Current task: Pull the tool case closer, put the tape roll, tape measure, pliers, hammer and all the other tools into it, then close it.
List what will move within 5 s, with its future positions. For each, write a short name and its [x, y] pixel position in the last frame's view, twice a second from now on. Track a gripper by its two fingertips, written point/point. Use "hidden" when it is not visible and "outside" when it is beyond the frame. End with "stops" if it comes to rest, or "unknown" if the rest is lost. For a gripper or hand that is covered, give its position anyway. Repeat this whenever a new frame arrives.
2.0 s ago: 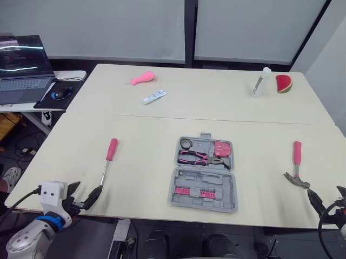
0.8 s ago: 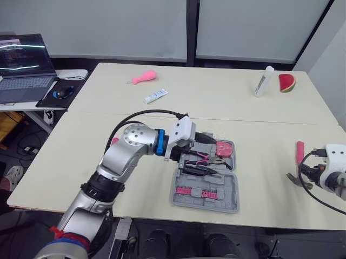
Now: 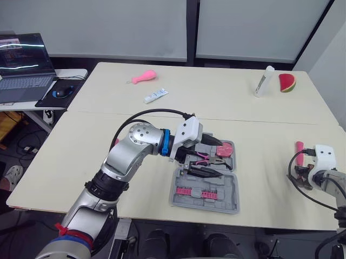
pink-handled hammer: [298, 165] [293, 166] [282, 171] [269, 177] [270, 177] [269, 176] [275, 174] [240, 175] [212, 182] [207, 182] [202, 183]
left gripper: [223, 144]/[224, 175] [206, 152]/[203, 182] [194, 164]/[190, 193] [194, 169]/[190, 201] [197, 165]/[193, 198] [197, 167]/[192, 201] [176, 161]/[172, 192] [157, 167]/[152, 197] [157, 171]/[150, 200] stops
right gripper: [295, 168]/[302, 168] [291, 171]/[298, 171] [282, 177]/[288, 176] [269, 185]/[277, 182] [270, 184]/[282, 179] [268, 182]/[277, 180] [275, 180]/[281, 177] [245, 180]/[247, 175] [219, 185]/[221, 180] [214, 185]/[215, 181] [209, 186]/[210, 181]

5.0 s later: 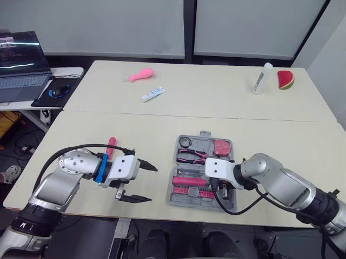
left gripper: [158, 171]/[152, 200] [159, 170]/[154, 199] [161, 168]/[155, 197] [128, 163]/[132, 183] [95, 158]/[108, 170] [63, 152]/[85, 156] [57, 168]/[80, 170] [51, 185]/[75, 183] [72, 171]/[93, 170] [93, 158]/[111, 157] [107, 152]/[120, 151]
right gripper: [209, 186]/[210, 181] [208, 185]/[210, 180] [207, 183]/[208, 181] [232, 181]/[234, 178] [258, 178]/[259, 176] [283, 176]/[285, 174] [277, 184]/[286, 175] [270, 193]/[287, 175] [248, 188]/[260, 166] [226, 183]/[233, 156] [212, 180]/[217, 151]

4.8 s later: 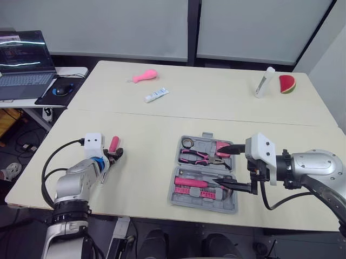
pink-handled screwdriver: [110, 156] [112, 160] [137, 172] [151, 176] [152, 177] [152, 177] [152, 177] [153, 177] [153, 171] [148, 164] [142, 163]
left gripper: [106, 151]/[122, 149] [110, 155]/[117, 155] [135, 165]/[143, 165] [150, 169]/[158, 169] [148, 165]/[161, 166] [147, 162]/[164, 163] [146, 158]/[167, 160] [149, 169]/[165, 172] [150, 167]/[158, 170] [145, 163]/[152, 165] [139, 162]/[145, 164]
right gripper: [212, 180]/[217, 151] [212, 180]/[217, 151] [215, 181]/[219, 152] [219, 184]/[222, 155] [214, 187]/[220, 158] [210, 189]/[217, 161] [205, 192]/[214, 165] [204, 194]/[213, 166] [205, 194]/[213, 166] [203, 191]/[211, 163] [198, 189]/[206, 161]

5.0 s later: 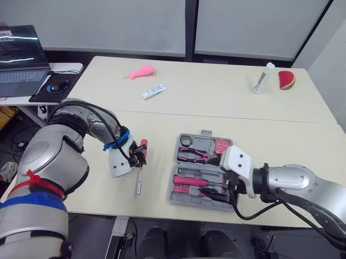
pink-handled screwdriver: [142, 163] [146, 161] [139, 163] [128, 168] [131, 161] [132, 160] [133, 160] [133, 160] [132, 161] [150, 172] [191, 190]
left gripper: [139, 162]/[145, 164] [143, 161]/[150, 161] [143, 161]/[137, 166] [132, 164]/[131, 171] [131, 156]/[138, 159] [125, 150]/[136, 160] [125, 148]/[138, 162] [132, 152]/[142, 164] [135, 156]/[141, 163] [151, 168]/[154, 174] [189, 186]/[188, 194]
right gripper: [198, 189]/[206, 161] [192, 190]/[200, 163] [188, 189]/[197, 162] [187, 189]/[196, 162] [185, 186]/[194, 160] [187, 185]/[196, 160] [186, 184]/[195, 158] [184, 183]/[193, 157] [186, 183]/[195, 157] [203, 193]/[212, 166] [233, 214]/[240, 184]

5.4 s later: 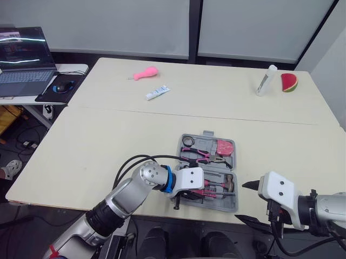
pink-handled hammer: [203, 184] [203, 184] [203, 184] [203, 184] [203, 184] [203, 184] [203, 184] [203, 184] [203, 185] [203, 189] [203, 192]
pink-handled screwdriver: [203, 193] [199, 196] [202, 200] [201, 199] [200, 201] [200, 201] [200, 201] [200, 201] [200, 202] [199, 206] [198, 210]
grey tool case: [204, 174] [204, 174] [204, 174] [204, 174] [204, 174] [204, 174] [204, 174] [204, 174] [204, 174] [203, 178] [202, 182]
left gripper: [204, 189]/[202, 197] [201, 193]/[200, 201] [204, 197]/[203, 204] [205, 192]/[204, 203] [206, 188]/[205, 201] [201, 195]/[200, 198] [198, 193]/[198, 196] [186, 176]/[186, 178] [176, 163]/[176, 165] [176, 167]/[176, 169] [177, 172]/[176, 173]
right gripper: [235, 215]/[242, 186] [233, 213]/[240, 184] [232, 215]/[239, 186] [232, 215]/[240, 185] [232, 215]/[240, 186] [232, 214]/[240, 185] [232, 208]/[239, 183] [237, 191]/[242, 178] [241, 177]/[243, 175] [236, 178]/[238, 176] [231, 180]/[233, 177]

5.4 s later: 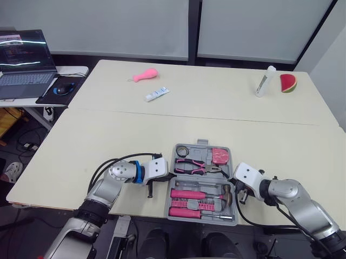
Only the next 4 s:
left gripper: [177, 175]/[176, 176] [176, 173]/[176, 175] [176, 173]/[176, 174] [171, 173]/[170, 175] [189, 196]/[188, 199] [192, 200]/[191, 202] [196, 203]/[195, 205] stops
right gripper: [228, 181]/[229, 179] [227, 180]/[228, 178] [226, 180]/[228, 178] [239, 176]/[241, 174] [239, 176]/[241, 174] [235, 170]/[237, 168] [231, 163]/[232, 161] [222, 158]/[224, 155] [219, 156]/[221, 154]

